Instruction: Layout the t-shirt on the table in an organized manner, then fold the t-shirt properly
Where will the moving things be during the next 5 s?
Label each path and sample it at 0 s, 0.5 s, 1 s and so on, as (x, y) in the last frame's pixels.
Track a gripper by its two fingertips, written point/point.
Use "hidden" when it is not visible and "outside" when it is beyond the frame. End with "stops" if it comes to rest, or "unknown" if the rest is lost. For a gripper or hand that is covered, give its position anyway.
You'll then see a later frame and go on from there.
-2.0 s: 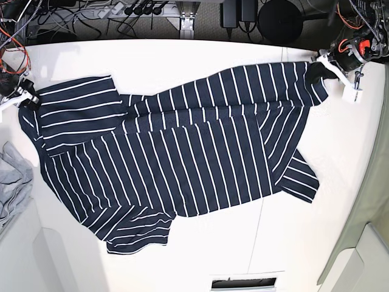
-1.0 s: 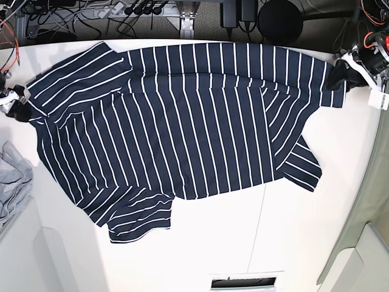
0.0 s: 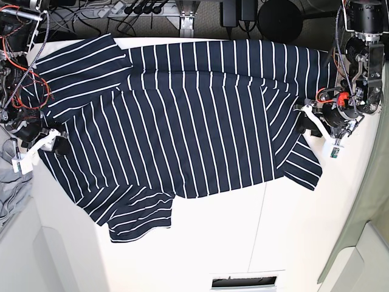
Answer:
navy striped t-shirt: (171, 123) (173, 124) (176, 124) (184, 126) (191, 127) (193, 127) (193, 127) (193, 127) (186, 122) (180, 118) (176, 113)
robot's left gripper: (313, 143)/(298, 140) (299, 134)/(290, 131) (318, 132)/(317, 132) (331, 131)/(330, 130) (338, 119)/(337, 119) (358, 130)/(349, 129) (363, 160)/(348, 160) (352, 162)/(340, 169) (336, 168)/(333, 169) (335, 172)/(335, 173) (334, 136)/(333, 137)
robot's right gripper: (61, 165)/(51, 163) (61, 162)/(51, 160) (53, 158)/(53, 158) (50, 155)/(50, 155) (42, 153)/(42, 153) (43, 177)/(29, 173) (40, 193)/(27, 186) (52, 174)/(40, 168) (61, 178)/(50, 172) (39, 180)/(38, 180) (38, 148)/(30, 146)

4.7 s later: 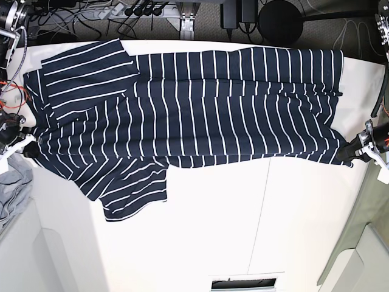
navy striped t-shirt: (177, 116) (175, 111) (174, 109) (175, 110) (175, 108) (173, 93) (172, 92) (172, 91) (172, 91) (175, 90) (177, 87)
robot's left gripper: (341, 162)/(340, 162) (333, 138)/(333, 138) (333, 133)/(332, 133) (332, 134)/(332, 134) (341, 144)/(340, 143) (335, 114)/(334, 114) (331, 109)/(328, 108) (331, 110)/(328, 109) (332, 113)/(328, 112) (332, 111)/(326, 109) (333, 96)/(326, 93)
robot's right gripper: (30, 169)/(29, 168) (38, 169)/(24, 164) (57, 193)/(40, 188) (85, 185)/(78, 184) (60, 187)/(59, 187) (53, 137)/(52, 137) (43, 177)/(26, 174) (73, 173)/(57, 170) (89, 172)/(89, 172) (79, 135)/(78, 135) (78, 103)/(62, 106)

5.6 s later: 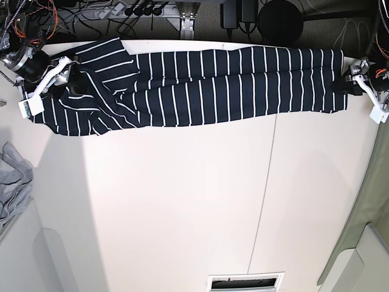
navy striped t-shirt: (176, 87) (174, 87) (174, 88) (177, 93) (156, 91) (154, 91) (156, 91) (145, 100) (158, 114) (180, 109) (182, 105)
robot's left gripper: (344, 95)/(333, 94) (334, 80)/(322, 80) (324, 89)/(323, 89) (301, 120)/(300, 119) (215, 108)/(200, 93) (201, 99)/(187, 83) (205, 100)/(190, 84) (232, 119)/(217, 105) (257, 98)/(243, 91) (252, 99)/(238, 92) (281, 120)/(268, 113)
robot's right gripper: (78, 105)/(61, 108) (78, 105)/(61, 108) (79, 106)/(61, 109) (82, 104)/(65, 107) (69, 113)/(51, 113) (24, 129)/(4, 125) (72, 117)/(55, 113) (48, 136)/(45, 135) (79, 167)/(76, 166) (207, 123)/(201, 127) (212, 159)/(189, 172)

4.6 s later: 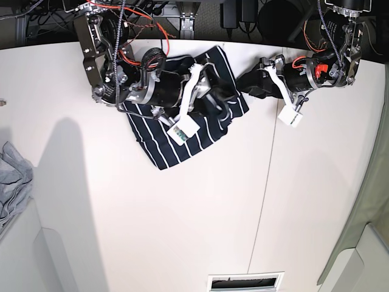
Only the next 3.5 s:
navy striped t-shirt: (184, 108) (181, 104) (179, 101) (184, 105) (198, 105) (205, 103) stops
robot's left gripper: (252, 99)/(238, 92) (297, 132)/(286, 126) (223, 107)/(221, 105) (223, 95)/(222, 93) (218, 150)/(217, 149) (243, 155)/(242, 154) (284, 52)/(283, 50) outside
robot's right gripper: (226, 110)/(208, 122) (189, 184)/(169, 193) (163, 203)/(163, 203) (175, 166)/(175, 166) (168, 124)/(168, 124) (133, 139)/(133, 139) (106, 55)/(106, 55) outside

